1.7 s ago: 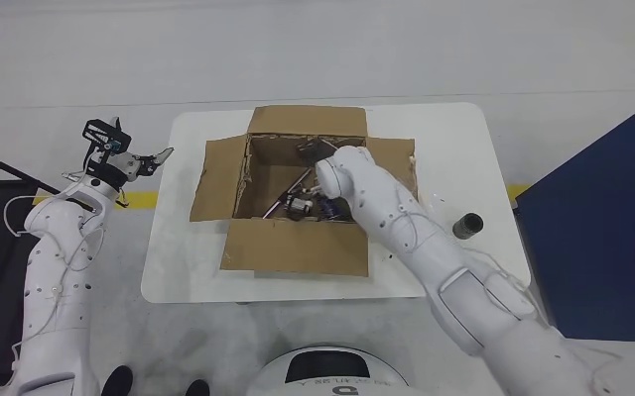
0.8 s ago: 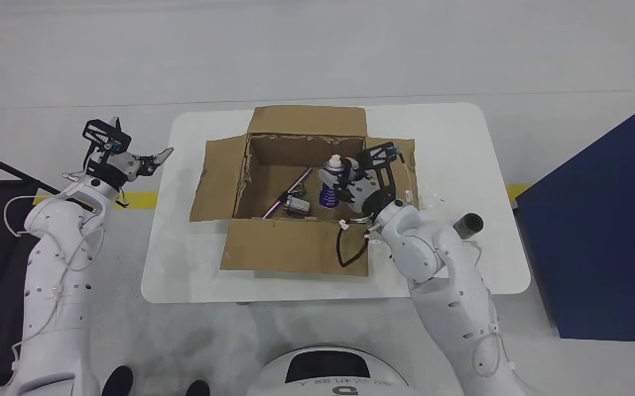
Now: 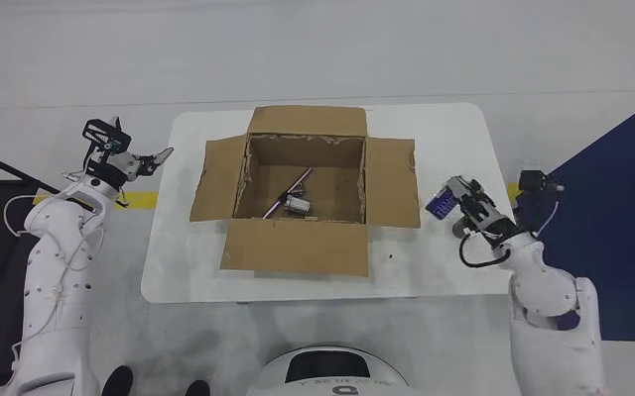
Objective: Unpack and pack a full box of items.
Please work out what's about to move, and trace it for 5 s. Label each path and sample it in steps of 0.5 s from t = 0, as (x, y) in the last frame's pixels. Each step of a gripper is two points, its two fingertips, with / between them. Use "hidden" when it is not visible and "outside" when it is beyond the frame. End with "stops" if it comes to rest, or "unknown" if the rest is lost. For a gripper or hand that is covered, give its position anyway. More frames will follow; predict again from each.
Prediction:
robot's right gripper: (453, 179)/(461, 183) (446, 185)/(458, 192) (445, 193)/(457, 201) (440, 193)/(460, 207) (438, 183)/(470, 206) (440, 170)/(471, 194) (431, 153)/(460, 172) (318, 168)/(363, 155) (281, 176)/(328, 165) (271, 187)/(309, 182) (279, 196)/(297, 193)

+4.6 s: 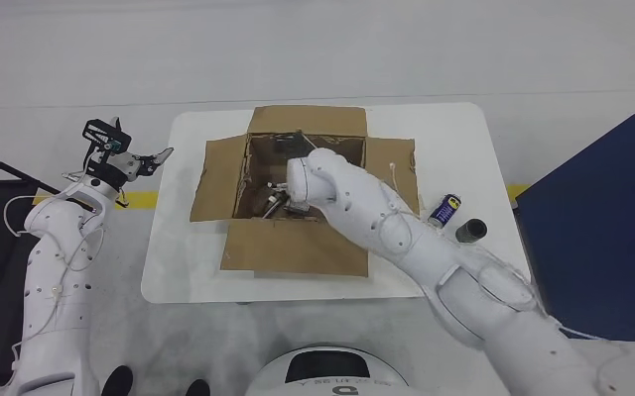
silver cylindrical metal part: (298, 205) (297, 205) (296, 205) (295, 205) (295, 205) (295, 205) (294, 203) (283, 182) (313, 158) (355, 157) (370, 152)
robot's right gripper: (279, 190)/(306, 187) (281, 196)/(299, 194) (289, 195)/(289, 195) (271, 168)/(271, 168) (278, 193)/(318, 188) (271, 200)/(321, 191) (284, 201)/(309, 197) (266, 182)/(291, 179) (293, 156)/(318, 151) (371, 147)/(386, 155) (348, 145)/(364, 153)

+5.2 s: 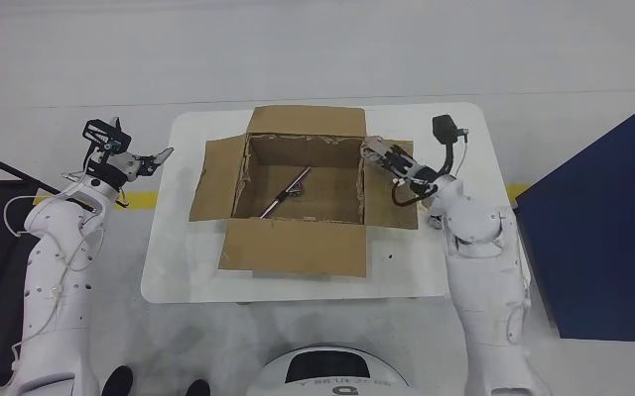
open cardboard box: (301, 189) (296, 189) (277, 189) stops
silver cylindrical metal part: (373, 149) (372, 167) (353, 164) (387, 167) (421, 170) (428, 172) hidden hidden hidden hidden (446, 165)
metallic purple rod tool: (285, 193) (281, 193) (266, 194) stops
robot's right gripper: (371, 142)/(385, 152) (369, 158)/(382, 169) (342, 154)/(356, 162) (429, 158)/(443, 176) (423, 157)/(440, 174) (425, 160)/(445, 175) (424, 166)/(445, 181) (423, 165)/(449, 184) (421, 154)/(462, 187) (433, 144)/(467, 182) (397, 131)/(436, 158)

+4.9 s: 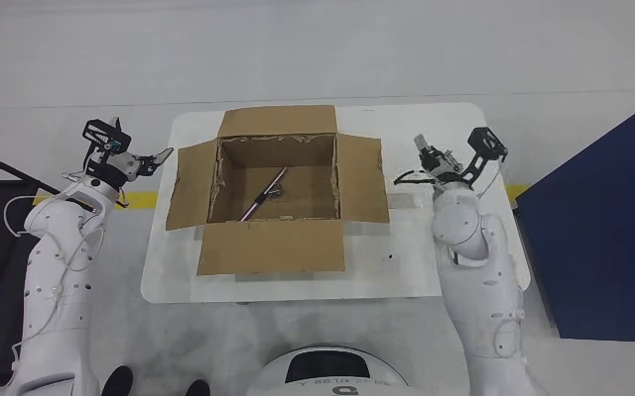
open cardboard box: (275, 189) (275, 189) (275, 189) (275, 189) (275, 189) (275, 189) (276, 189) (283, 190) (289, 190) stops
silver cylindrical metal part: (446, 164) (443, 166) (434, 176) (433, 177) (441, 168) (446, 164) (444, 166) (437, 174) (433, 178) (439, 170) (443, 165)
robot's left gripper: (112, 118)/(173, 151) (112, 118)/(173, 151) (112, 118)/(173, 151) (112, 118)/(173, 151) (112, 118)/(173, 150) (112, 118)/(173, 150) (139, 118)/(192, 159) (175, 121)/(217, 167) (199, 120)/(235, 169) (198, 119)/(237, 165) (146, 113)/(198, 151)
robot's right gripper: (417, 134)/(451, 167) (346, 134)/(387, 148) (263, 163)/(313, 135) (262, 190)/(292, 155) (261, 203)/(286, 174) (262, 207)/(286, 176) (254, 203)/(286, 163) (246, 205)/(276, 164) (261, 205)/(288, 169) (281, 205)/(303, 177) (280, 207)/(295, 184)

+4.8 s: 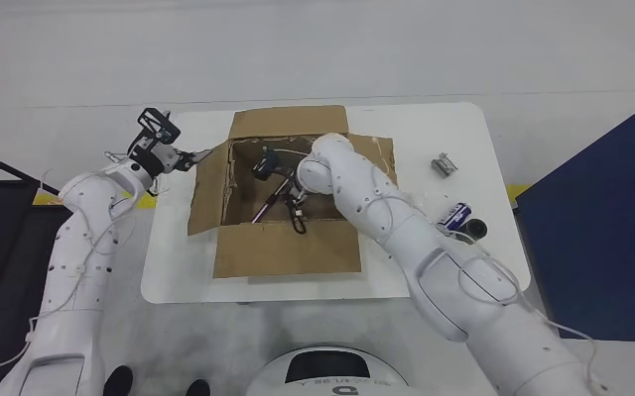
open cardboard box: (289, 190) (289, 190) (289, 190) (289, 190) (289, 190) (293, 190) (305, 192) stops
silver cylindrical metal part: (443, 165) (443, 165) (439, 170) (433, 177) (435, 174) (442, 167) (445, 165) (442, 168) (437, 173) (435, 174) (443, 167)
metallic purple rod tool: (273, 197) (273, 197) (273, 197) (273, 197) (273, 197) (274, 197) (285, 198) (287, 198) (287, 198) (286, 197) (282, 194)
robot's left gripper: (164, 111)/(212, 153) (146, 116)/(197, 154) (147, 117)/(198, 155) (147, 117)/(198, 155) (151, 118)/(202, 158) (196, 128)/(233, 170) (220, 131)/(254, 172) (191, 129)/(232, 163) stops
robot's right gripper: (281, 212)/(301, 182) (280, 202)/(293, 183) (279, 209)/(290, 190) (269, 202)/(285, 173) (267, 202)/(293, 161) (277, 203)/(296, 172) (284, 206)/(303, 175) (298, 203)/(311, 184) (298, 206)/(304, 193) (297, 200)/(298, 198) (290, 186)/(290, 185)

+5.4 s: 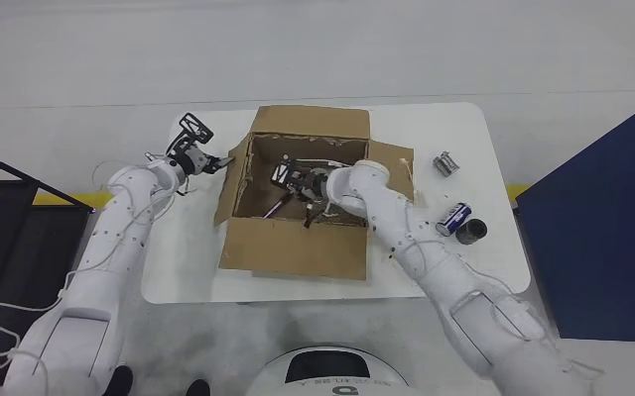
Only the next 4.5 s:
silver cylindrical metal part: (446, 164) (441, 168) (434, 175) (435, 176) (441, 168) stops
metallic purple rod tool: (288, 196) (286, 196) (286, 196) (288, 197) (298, 199) (302, 201) (303, 201) (306, 202) stops
robot's right gripper: (290, 183)/(291, 182) (281, 189)/(291, 171) (271, 185)/(284, 168) (276, 194)/(290, 177) (279, 183)/(280, 182) (269, 174)/(270, 174) (268, 169)/(268, 168) (271, 161)/(272, 160) (260, 170)/(261, 169) (270, 166)/(271, 164)

